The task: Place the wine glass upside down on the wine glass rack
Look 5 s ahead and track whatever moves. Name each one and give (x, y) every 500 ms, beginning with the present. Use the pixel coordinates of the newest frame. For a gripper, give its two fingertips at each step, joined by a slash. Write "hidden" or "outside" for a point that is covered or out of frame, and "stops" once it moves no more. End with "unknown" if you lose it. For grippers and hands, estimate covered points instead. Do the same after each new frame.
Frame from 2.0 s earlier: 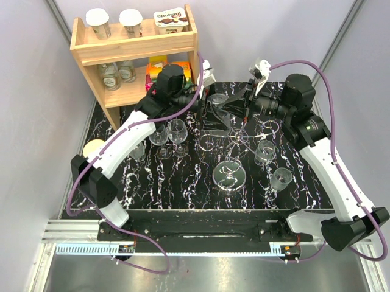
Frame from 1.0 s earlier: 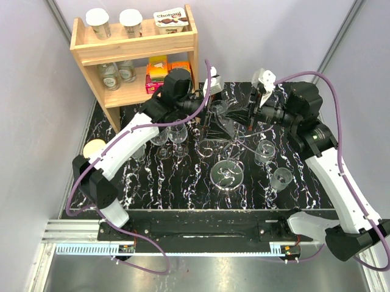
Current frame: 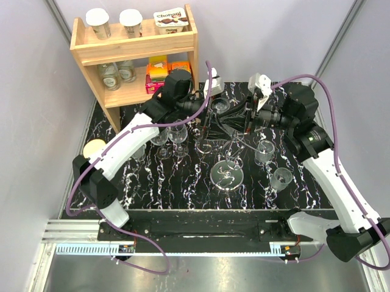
robot's right gripper: (218, 120)/(219, 116) (216, 118)/(217, 114) (216, 114)/(216, 114) (217, 113)/(217, 113) (218, 112)/(218, 112) (217, 116)/(219, 110) (217, 115)/(219, 109) (220, 108)/(220, 108) (221, 106)/(221, 106) (221, 110)/(221, 110) (220, 110)/(220, 110)

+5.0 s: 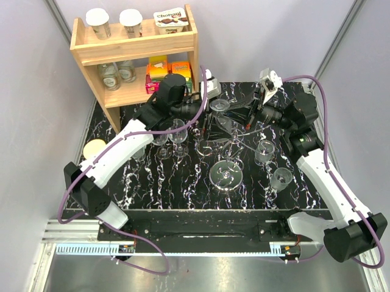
ribbed wine glass: (222, 120) (222, 120) (222, 120) (223, 117) (224, 115) (224, 114) (224, 114) (223, 116) (222, 118) (211, 113) (196, 105)
robot's left gripper: (230, 115)/(233, 135) (227, 116)/(229, 135) (228, 118)/(228, 136) (230, 118)/(229, 135) (233, 117)/(229, 133) (233, 120)/(229, 134) (234, 121)/(230, 134) (234, 122)/(230, 136) (230, 123)/(228, 139) (223, 121)/(224, 137) (210, 111)/(214, 130)
robot's right gripper: (220, 110)/(220, 110) (220, 111)/(220, 111) (221, 110)/(221, 110) (223, 105)/(223, 105) (223, 104)/(223, 104) (223, 102)/(223, 102) (224, 102)/(224, 102) (224, 104)/(224, 104) (224, 112)/(228, 100) (230, 108)/(237, 91) (231, 105)/(240, 89)

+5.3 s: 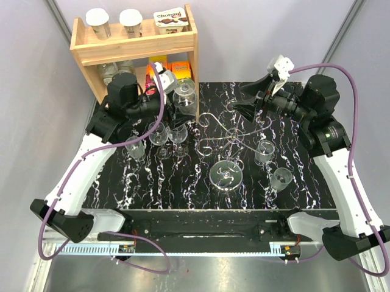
ribbed wine glass: (185, 100) (188, 114) (192, 129) (199, 134) (204, 133) (207, 131) (208, 133) (209, 132) (210, 128) (208, 123) (206, 123)
robot's left gripper: (188, 99)/(196, 116) (181, 116)/(189, 131) (191, 129)/(196, 145) (200, 131)/(204, 149) (204, 131)/(209, 148) (207, 129)/(212, 145) (208, 130)/(212, 147) (209, 128)/(212, 146) (209, 124)/(214, 141) (208, 119)/(214, 135) (206, 118)/(212, 133)
robot's right gripper: (230, 103)/(240, 89) (231, 104)/(241, 89) (231, 104)/(241, 90) (231, 104)/(241, 91) (231, 106)/(241, 92) (230, 108)/(240, 95) (230, 110)/(239, 96) (230, 111)/(239, 98) (230, 113)/(238, 100) stops

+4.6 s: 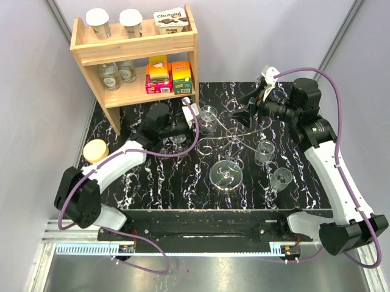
ribbed wine glass: (208, 121) (206, 123) (204, 125) (204, 127) stops
robot's left gripper: (207, 118)/(213, 134) (205, 118)/(212, 133) (203, 120)/(209, 136) (205, 124)/(211, 140) (205, 124)/(211, 141) (201, 120)/(209, 142) (184, 127)/(193, 148) (171, 124)/(182, 145) (152, 119)/(167, 137) (132, 124)/(150, 138) (131, 127)/(149, 140)
robot's right gripper: (229, 114)/(238, 101) (229, 115)/(238, 102) (230, 115)/(238, 102) (229, 115)/(238, 102) (229, 116)/(238, 102) (235, 118)/(246, 100) (239, 136)/(249, 113) (233, 137)/(242, 117) (228, 136)/(237, 117) (232, 137)/(243, 117) (246, 137)/(261, 115)

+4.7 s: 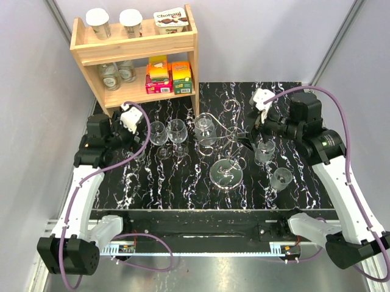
second ribbed wine glass: (264, 152) (264, 152) (264, 152) (264, 152) (264, 152) (265, 152) (272, 141) (303, 74) (257, 61) (247, 63) (245, 69)
robot's left gripper: (131, 128)/(148, 141) (128, 122)/(147, 136) (126, 119)/(145, 134) (125, 116)/(144, 130) (126, 116)/(145, 130) (126, 116)/(145, 130) (129, 116)/(147, 130) (134, 101)/(153, 115) (169, 83)/(181, 99) (202, 73)/(209, 92) (227, 81)/(230, 101)
robot's right gripper: (235, 138)/(246, 116) (274, 131)/(298, 112) (289, 131)/(316, 122) (288, 127)/(306, 126) (269, 142)/(282, 140) (269, 147)/(276, 146) (277, 144)/(279, 144) (312, 69)/(315, 68) (264, 54)/(265, 54) (250, 53)/(249, 52) (241, 64)/(241, 63)

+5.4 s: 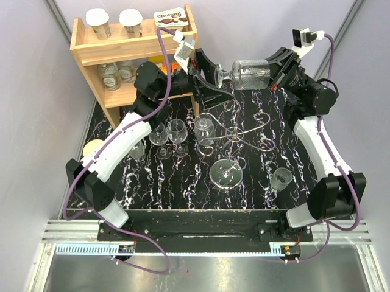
second ribbed wine glass: (243, 75) (235, 84) (226, 94) (225, 99) (230, 99) (231, 103) (231, 106) (230, 109) (227, 108) (223, 109) (222, 110)
robot's left gripper: (234, 77)/(235, 95) (235, 77)/(233, 96) (233, 74)/(234, 94) (218, 85)/(222, 109) (216, 94)/(219, 115) (218, 100)/(219, 114) (218, 104)/(220, 118) (219, 104)/(220, 118) (215, 100)/(217, 113) stops
robot's right gripper: (242, 68)/(241, 67) (235, 75)/(235, 74) (226, 89)/(225, 88) (227, 93)/(227, 93) (231, 94)/(231, 93) (231, 97)/(231, 96) (231, 109)/(232, 105) (233, 113)/(235, 105) (234, 115)/(237, 106) (234, 119)/(237, 109) (236, 121)/(239, 111)

